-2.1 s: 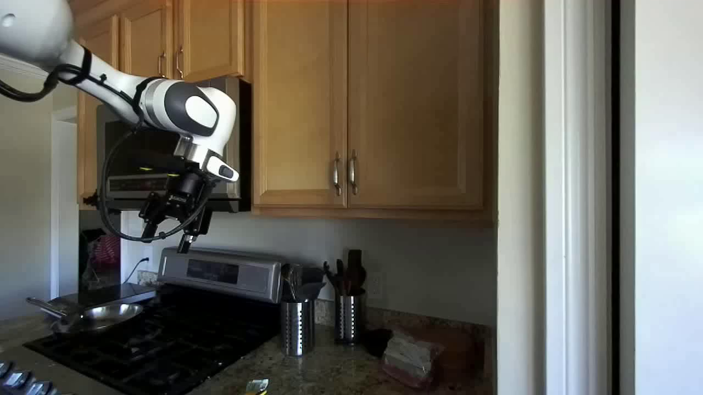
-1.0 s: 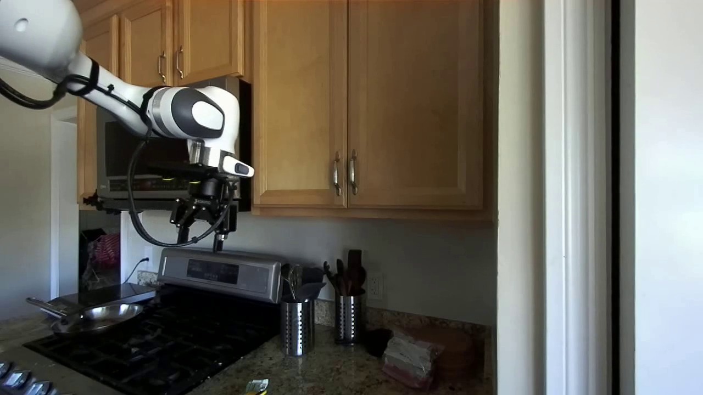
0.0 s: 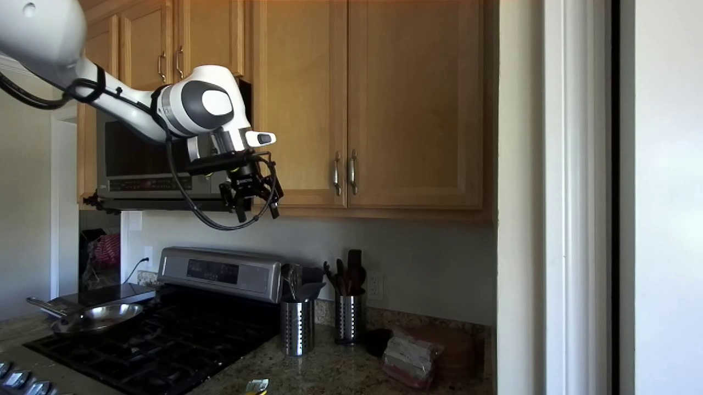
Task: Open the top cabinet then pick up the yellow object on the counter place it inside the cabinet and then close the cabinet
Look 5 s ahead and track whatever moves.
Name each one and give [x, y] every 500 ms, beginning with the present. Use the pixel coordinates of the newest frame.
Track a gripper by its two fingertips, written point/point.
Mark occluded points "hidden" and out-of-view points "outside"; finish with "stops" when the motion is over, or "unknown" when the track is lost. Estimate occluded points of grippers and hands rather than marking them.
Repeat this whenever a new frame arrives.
wooden cabinet door: [300, 102] [300, 102] [300, 102] [300, 102] [300, 102] [300, 102] [300, 102] [298, 102] [295, 102] [287, 102] [270, 103]
gripper: [276, 217]/[246, 221] [282, 210]/[253, 214] [314, 186]/[288, 193] [335, 183]/[310, 189] [341, 180]/[325, 182] [346, 179]/[325, 181] [343, 181]/[332, 182] [340, 178]/[335, 179] [331, 177]/[326, 178] [310, 175]/[305, 176] [271, 173]/[265, 175]

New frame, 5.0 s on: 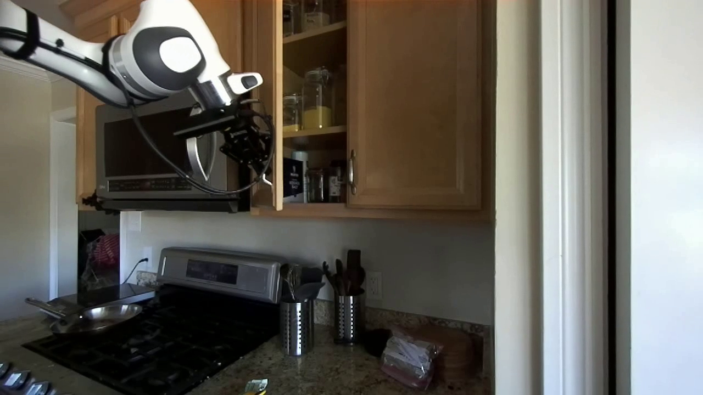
wooden cabinet door: [270, 103] [234, 104] [224, 104] [230, 104] [230, 104] [230, 104] [229, 104] [217, 104] [200, 104] [193, 103] [193, 103]
gripper: [271, 173]/[265, 175] [206, 173]/[195, 176] [186, 184]/[155, 191] [202, 204]/[164, 214] [227, 201]/[190, 217] [251, 192]/[219, 209] [275, 187]/[248, 200] [260, 181]/[232, 193] [236, 176]/[208, 187] [248, 208]/[222, 219] [250, 234]/[225, 243]

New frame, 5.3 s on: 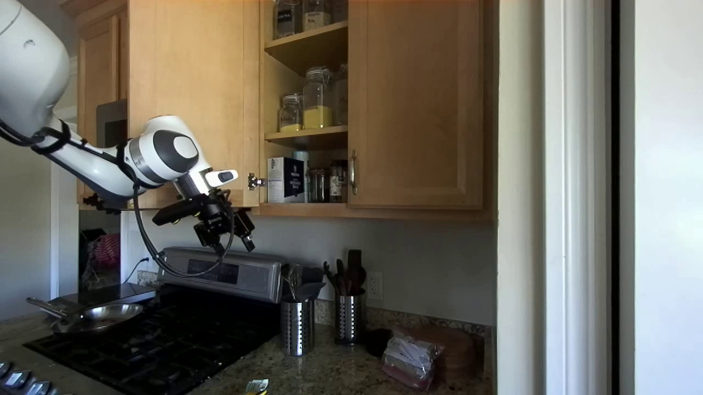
gripper: [251, 249]/[226, 256] [253, 286]/[227, 289] [247, 321]/[219, 323] [248, 323]/[220, 324] [244, 360]/[214, 358] [250, 381]/[219, 378] [259, 389]/[229, 385] [267, 375]/[236, 374] [267, 386]/[236, 387] [264, 394]/outside [258, 394]/[246, 394]

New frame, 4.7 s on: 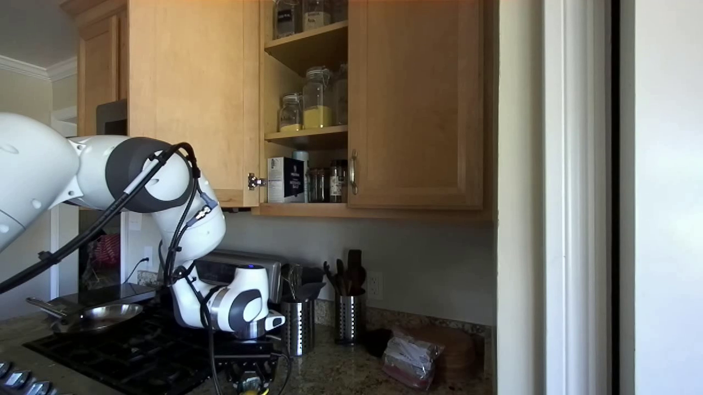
yellow looped cord: [257, 393] [257, 389] [263, 370] [264, 326] [275, 283] [285, 246] [293, 214] [302, 188] [311, 184] [316, 186] [317, 191]
gripper: [263, 394]/outside [256, 393]/[249, 393] [259, 378]/[256, 378] [262, 334]/[259, 335] [273, 292]/[271, 292] [289, 249]/[286, 249] [297, 214]/[295, 215] [302, 192]/[300, 192] [311, 189]/[309, 190] [315, 190]/[313, 190] [321, 192]/[312, 195]

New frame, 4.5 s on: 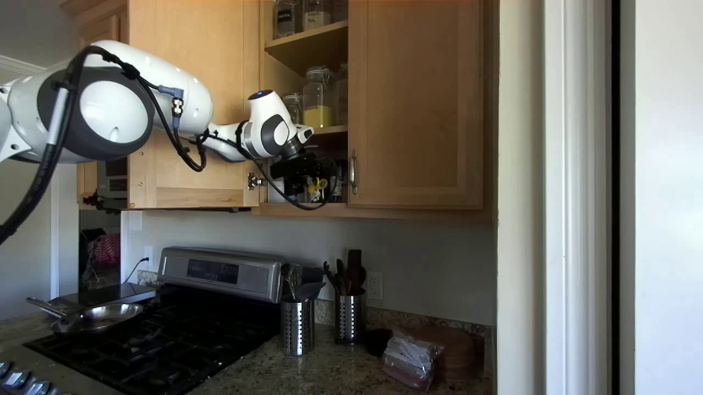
gripper: [315, 190]/[313, 191] [322, 192]/[312, 195] [327, 179]/[307, 187] [327, 181]/[305, 190] [327, 185]/[304, 192] [328, 175]/[304, 182] [324, 173]/[298, 180] [306, 194]/[277, 201] [290, 244]/[257, 248] [287, 271]/[253, 275] [268, 264]/[232, 265]

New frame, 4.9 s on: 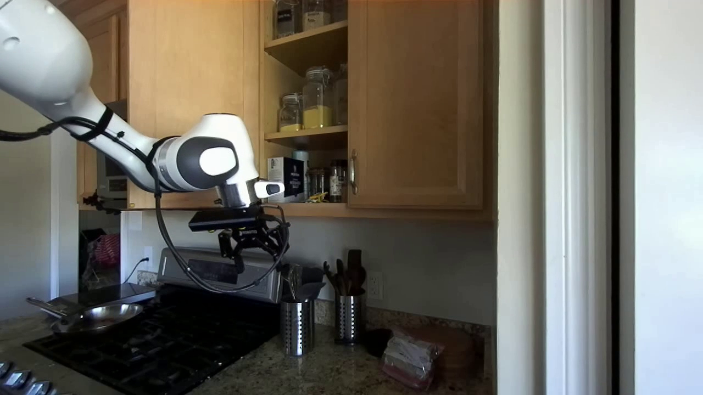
wooden cabinet door: [193, 103] [193, 103] [193, 103] [193, 103] [193, 103] [194, 103] [194, 103] [198, 103] [207, 104] [239, 104] [274, 103]
gripper: [279, 270]/[244, 272] [235, 238]/[195, 237] [196, 206]/[153, 203] [152, 184]/[106, 178] [146, 178]/[102, 173] [162, 181]/[122, 177] [172, 177]/[134, 178] [178, 175]/[141, 179] [192, 176]/[155, 180] [252, 170]/[218, 179] [317, 159]/[291, 178]

